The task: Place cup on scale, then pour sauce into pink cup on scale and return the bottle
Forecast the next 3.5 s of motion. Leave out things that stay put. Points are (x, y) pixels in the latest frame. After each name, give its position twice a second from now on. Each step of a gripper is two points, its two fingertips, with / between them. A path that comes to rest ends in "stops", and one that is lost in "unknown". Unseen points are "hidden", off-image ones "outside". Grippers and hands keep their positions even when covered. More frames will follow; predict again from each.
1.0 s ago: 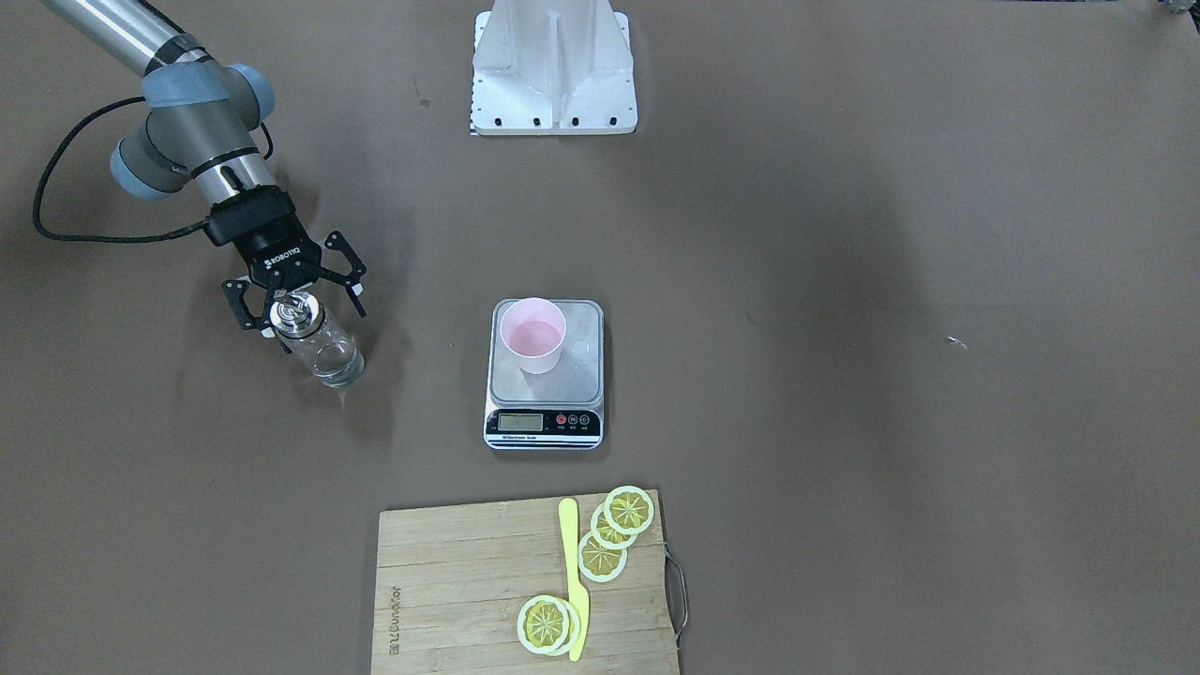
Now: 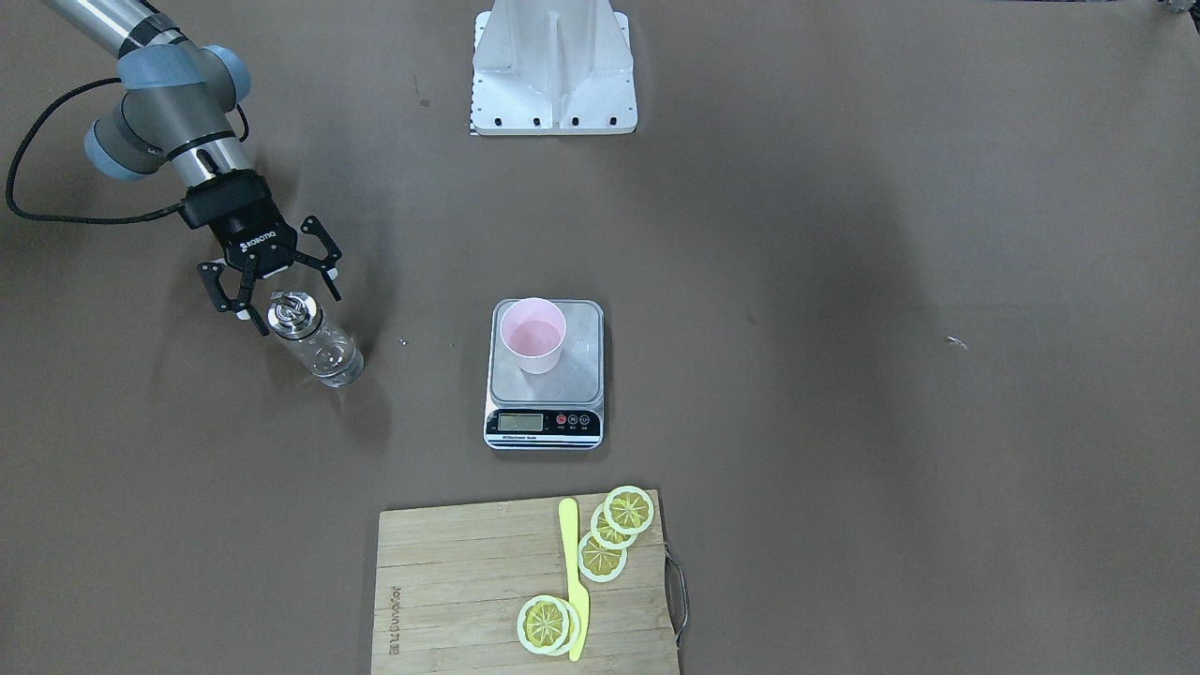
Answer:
robot's right gripper: (336, 298)/(269, 329) (293, 276)/(223, 306) (172, 288)/(91, 312) (85, 328)/outside outside outside outside outside

